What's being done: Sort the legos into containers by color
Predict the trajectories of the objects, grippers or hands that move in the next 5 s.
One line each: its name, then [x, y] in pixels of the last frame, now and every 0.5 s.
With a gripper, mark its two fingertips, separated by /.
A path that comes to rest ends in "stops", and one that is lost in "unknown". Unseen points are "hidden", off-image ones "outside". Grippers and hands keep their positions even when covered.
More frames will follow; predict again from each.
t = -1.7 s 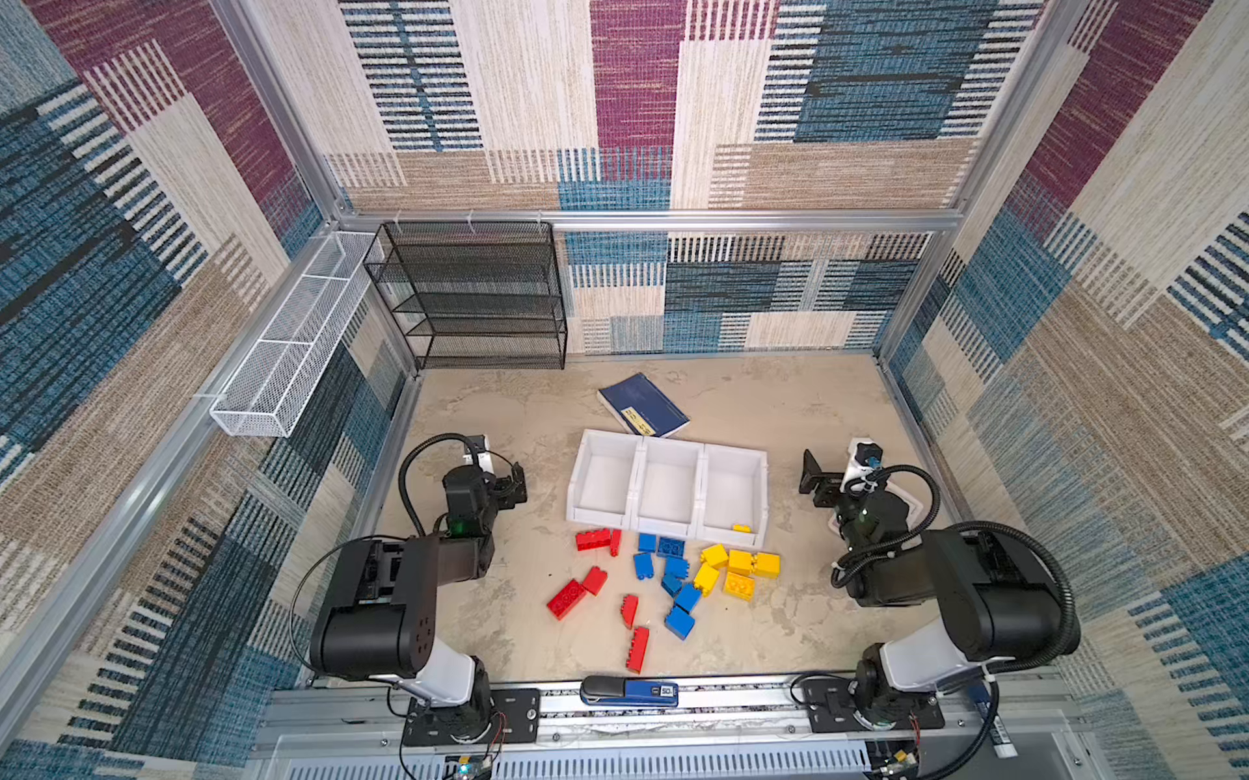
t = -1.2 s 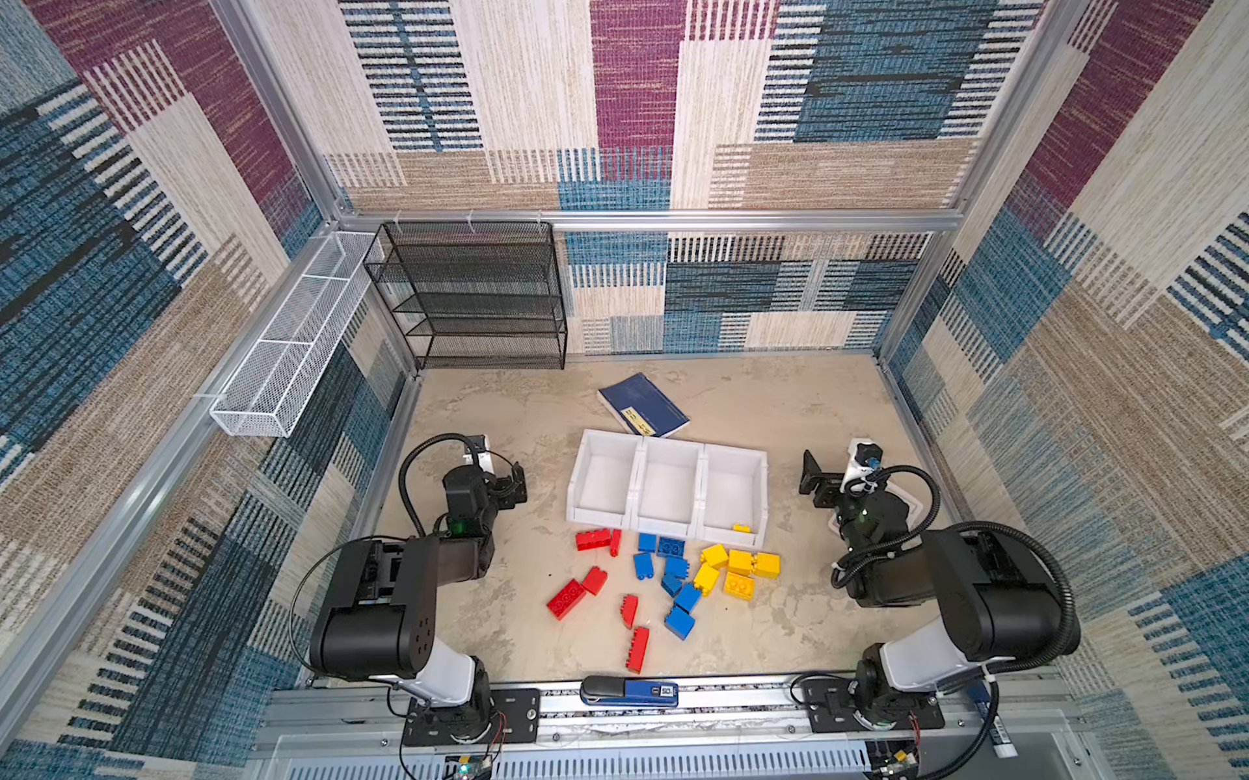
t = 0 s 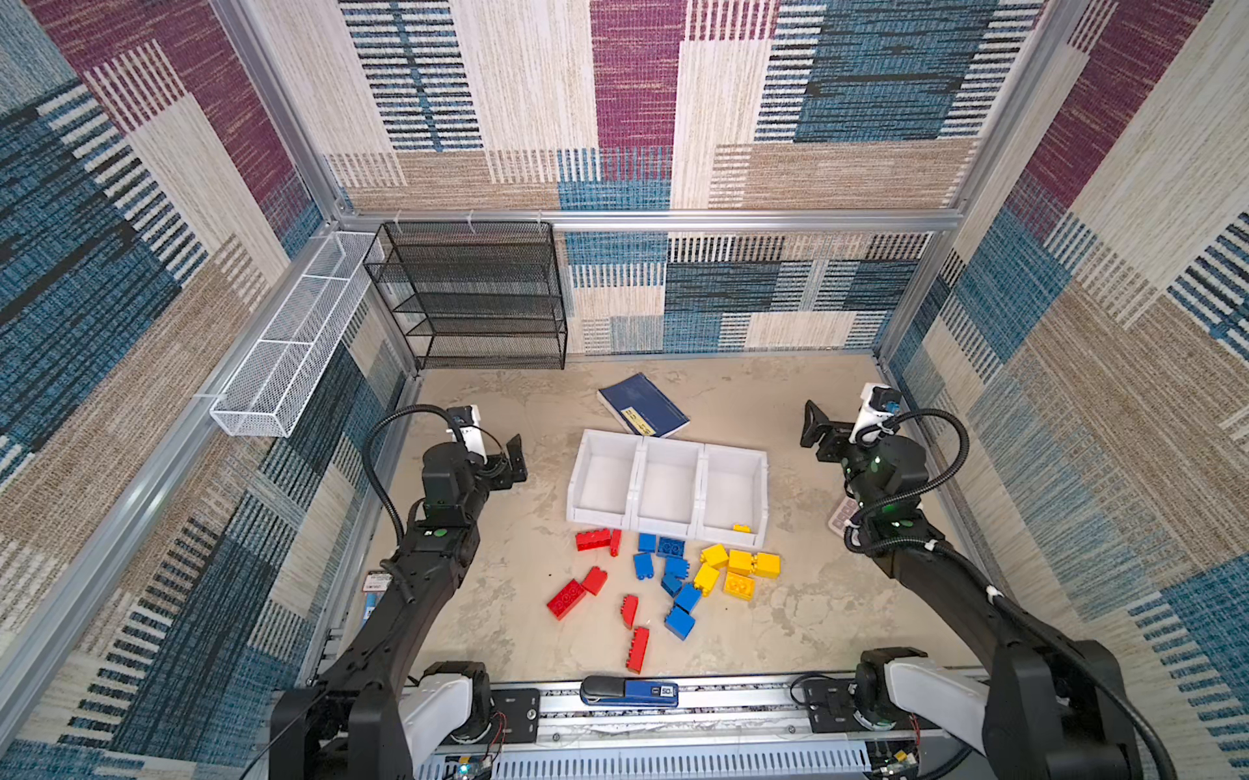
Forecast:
robot's left gripper: [466, 443]/[518, 439] [511, 499]/[557, 492] [527, 512]/[573, 507] [529, 515]/[575, 510] [530, 518]/[575, 512] [531, 519]/[576, 513] [532, 521]/[577, 515] [531, 523]/[576, 517] [531, 523]/[575, 517] [532, 528]/[577, 522] [540, 531]/[582, 527]
robot's right gripper: [807, 403]/[856, 407] [730, 509]/[773, 516] [752, 547]/[794, 558] [758, 561]/[791, 570] [762, 562]/[794, 571] [752, 555]/[787, 563] [759, 565]/[787, 572] [757, 550]/[779, 555] [732, 489]/[753, 491] [716, 482]/[742, 483] [717, 466]/[749, 469]

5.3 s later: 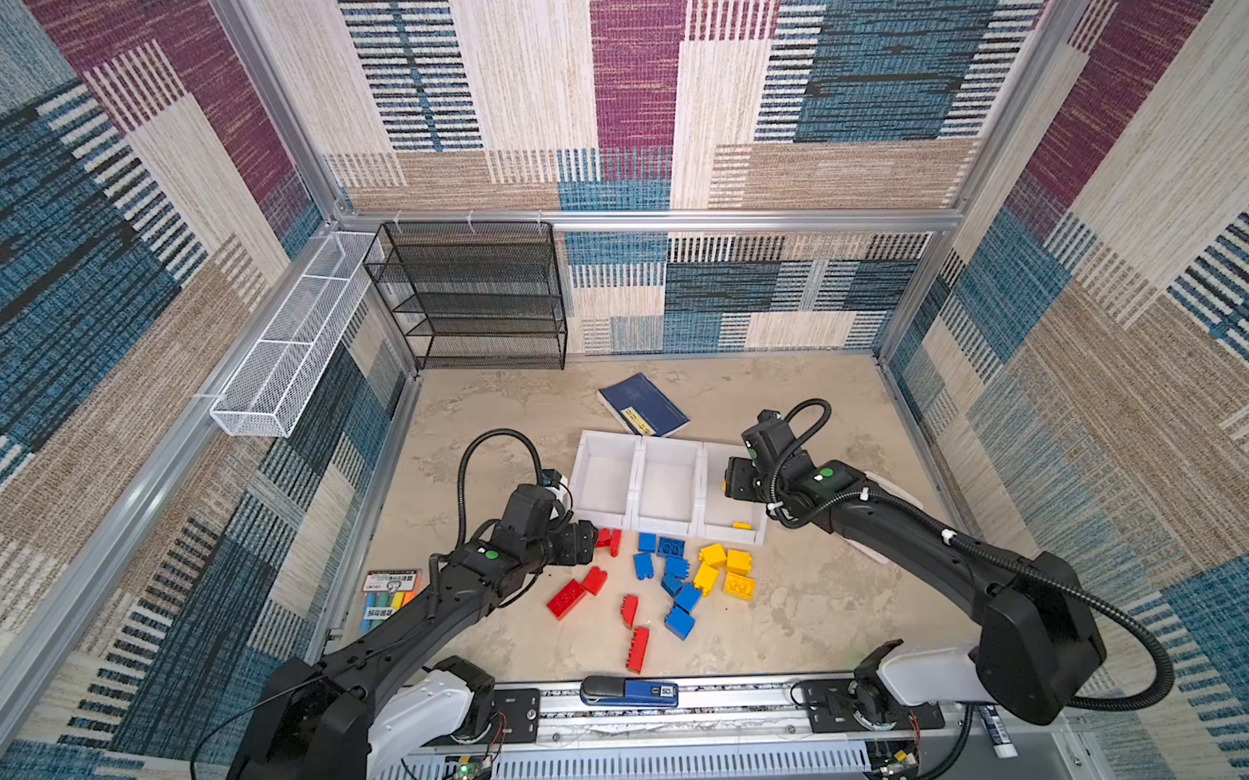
long red lego brick: [593, 538] hidden hidden hidden hidden hidden [605, 499] stops
robot's left gripper: [557, 531]/[596, 533] [572, 531]/[609, 539] [569, 532]/[610, 532] [572, 537]/[605, 535] [569, 535]/[601, 534] [592, 479]/[624, 481] [584, 489]/[621, 493] [565, 499]/[604, 502] [540, 519]/[581, 517] [538, 527]/[580, 525] [541, 529]/[582, 527]
robot's right gripper: [726, 474]/[757, 479] [732, 485]/[763, 490] [733, 489]/[764, 495] [734, 495]/[764, 501] [733, 496]/[763, 502] [734, 493]/[763, 499] [736, 491]/[767, 498] [711, 510]/[739, 511] [672, 555]/[698, 549] [659, 574]/[681, 567] [661, 582]/[678, 576]

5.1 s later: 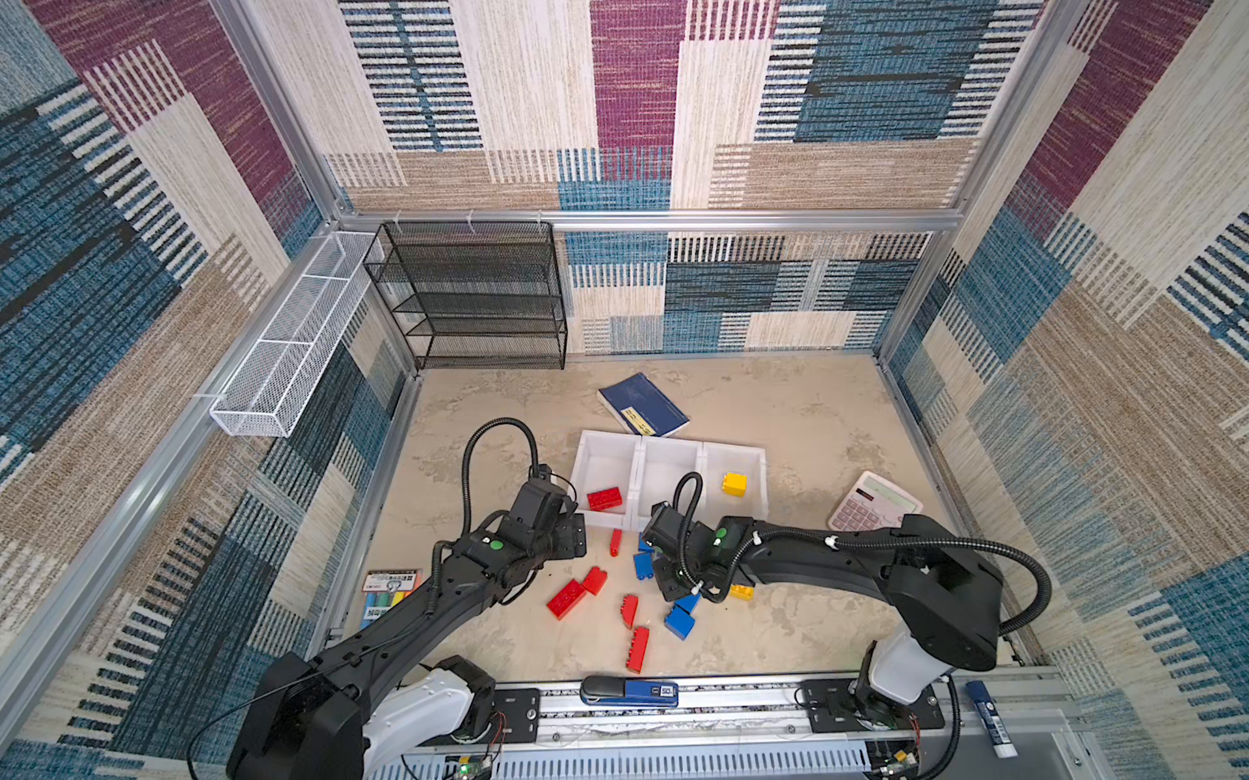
long red lego brick: [566, 599] [566, 599] [566, 599] [566, 599] [566, 599] [567, 599] [568, 599] [580, 593] [599, 503] [602, 499] [606, 494]
robot's left gripper: [541, 529]/[582, 527] [542, 527]/[584, 525] [545, 530]/[586, 528] [550, 536]/[590, 535] [546, 555]/[587, 557] [551, 580]/[590, 588] [557, 592]/[586, 599] [577, 585]/[593, 589] [592, 499]/[608, 501] [593, 483]/[619, 487] [575, 496]/[606, 499]
robot's right gripper: [663, 582]/[675, 577] [655, 568]/[666, 563] [660, 498]/[671, 494] [659, 498]/[679, 491] [667, 504]/[690, 498] [668, 505]/[692, 501] [668, 508]/[691, 503] [669, 510]/[691, 505] [677, 512]/[700, 508] [686, 512]/[711, 508] [693, 522]/[718, 518]

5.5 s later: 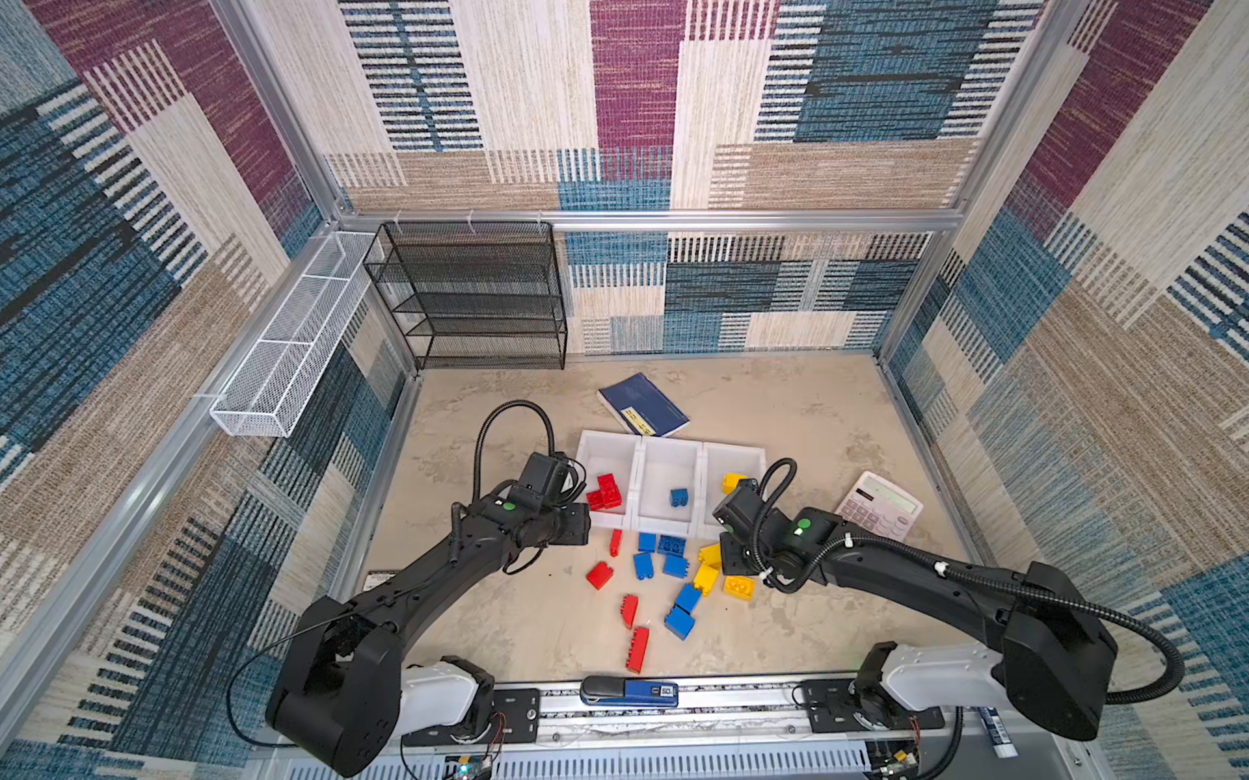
robot's left gripper: [558, 523]/[589, 524] [560, 525]/[590, 525] [559, 526]/[590, 526] [555, 528]/[586, 528] [556, 534]/[587, 533] [556, 538]/[588, 536] [572, 553]/[604, 555] [588, 568]/[617, 577] [594, 566]/[612, 572] [597, 528]/[614, 532] [587, 486]/[603, 489]
robot's right gripper: [723, 555]/[751, 554] [724, 562]/[753, 563] [731, 559]/[752, 561] [735, 552]/[757, 554] [723, 507]/[744, 509] [720, 505]/[746, 507] [721, 511]/[748, 513] [724, 518]/[750, 521] stops

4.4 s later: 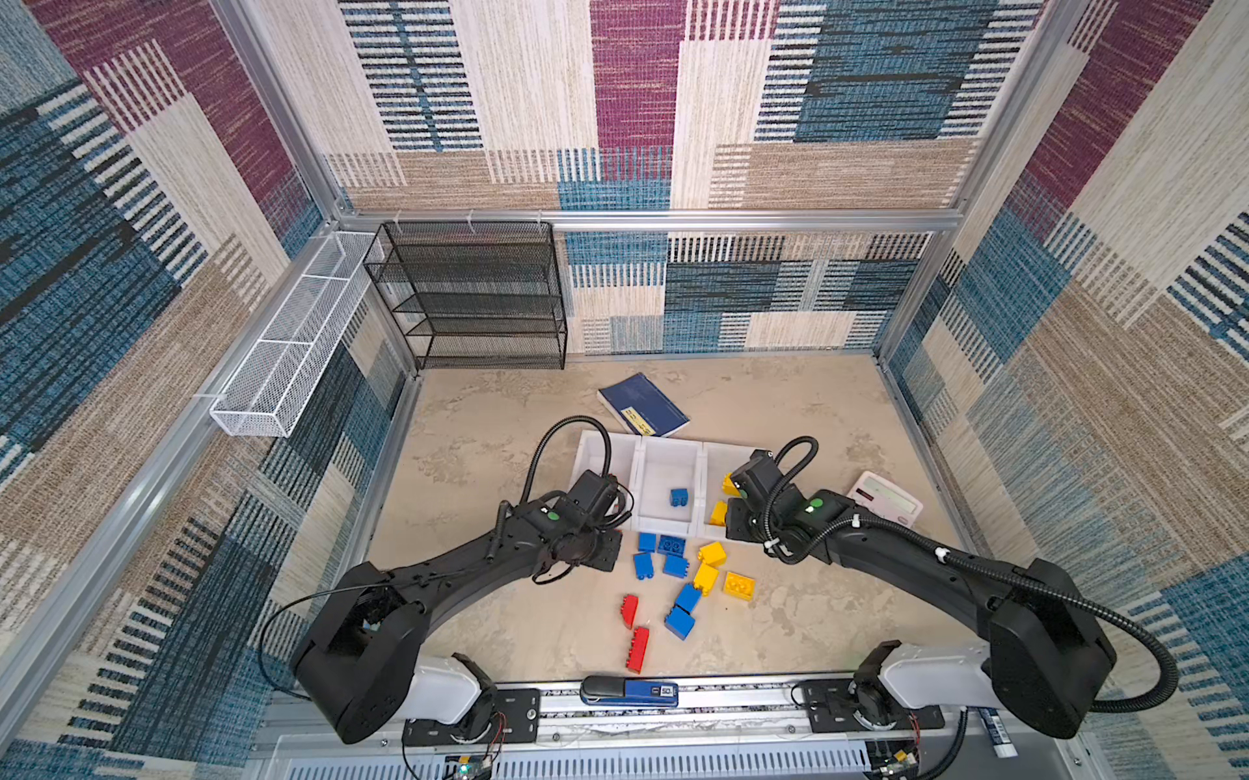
blue lego brick: [671, 546] [671, 546] [671, 546] [671, 546] [671, 546] hidden hidden hidden hidden [665, 507] [665, 509]
robot's left gripper: [598, 545]/[615, 551] [585, 485]/[601, 488] [582, 483]/[609, 487] [573, 485]/[600, 489] [539, 497]/[570, 496] [535, 504]/[565, 503] [534, 508]/[565, 506] [533, 510]/[564, 508] [537, 514]/[567, 512] [555, 537]/[583, 535] [574, 544]/[601, 545]
robot's right gripper: [726, 518]/[751, 521] [729, 517]/[754, 521] [730, 517]/[755, 521] [728, 516]/[752, 520] [682, 541]/[706, 540] [662, 550]/[688, 547] [656, 541]/[683, 540] [658, 540]/[681, 539] [658, 504]/[681, 503] [655, 478]/[684, 476] [672, 484]/[702, 483]

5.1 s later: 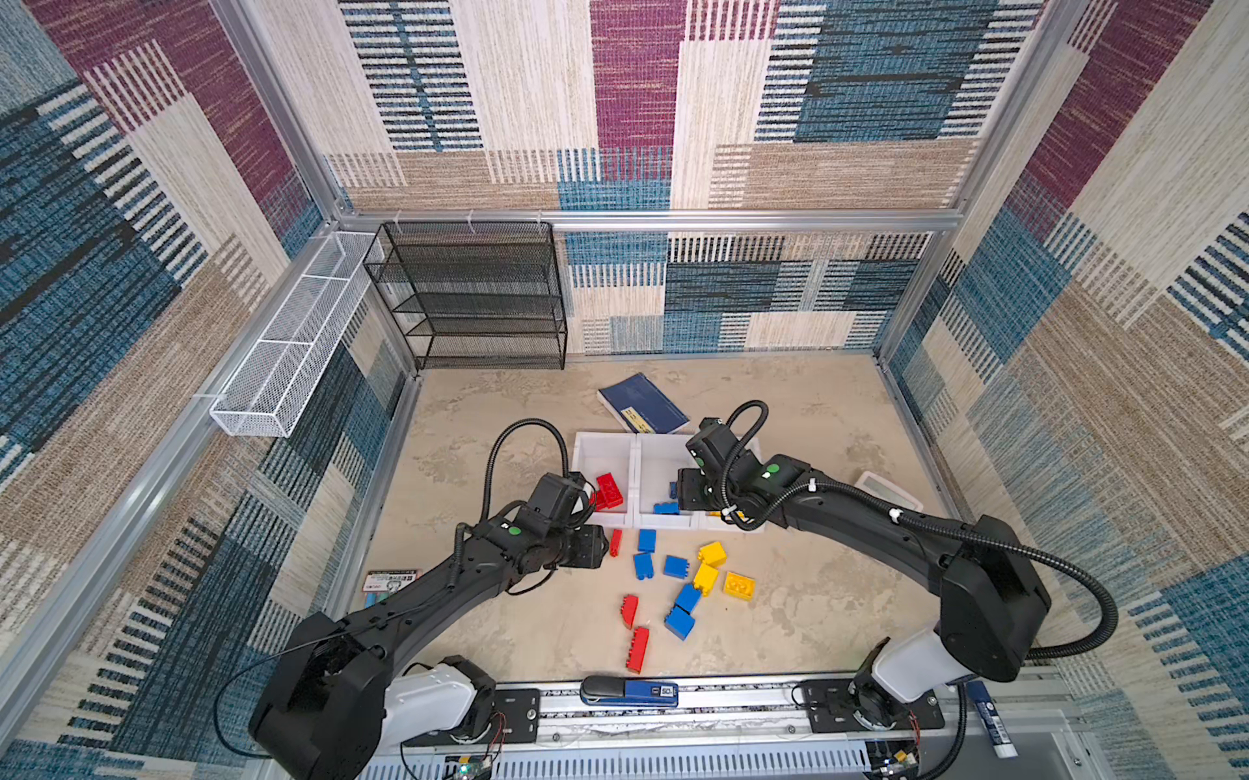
thin red lego brick: [615, 542] hidden hidden hidden hidden hidden [601, 476] stops
yellow lego brick: [712, 556] [712, 556] [712, 556] [712, 556] [712, 556] [712, 556] [712, 556] hidden hidden hidden [734, 501]
robot's left gripper: [581, 545]/[607, 546] [611, 540]/[627, 543] [619, 540]/[625, 541] [608, 505]/[614, 506] [590, 471]/[599, 472] [573, 475]/[600, 479] [559, 510]/[586, 512] [559, 517]/[586, 517] [559, 518]/[586, 519] [562, 526]/[589, 526] [562, 535]/[589, 534]
robot's right gripper: [676, 489]/[705, 489] [688, 497]/[718, 499] [691, 499]/[719, 501] [691, 498]/[720, 500] [701, 502]/[730, 506] [701, 505]/[731, 509] [702, 528]/[730, 530] [697, 554]/[726, 553] [701, 555]/[722, 554] [723, 505]/[745, 506] [724, 487]/[757, 491]

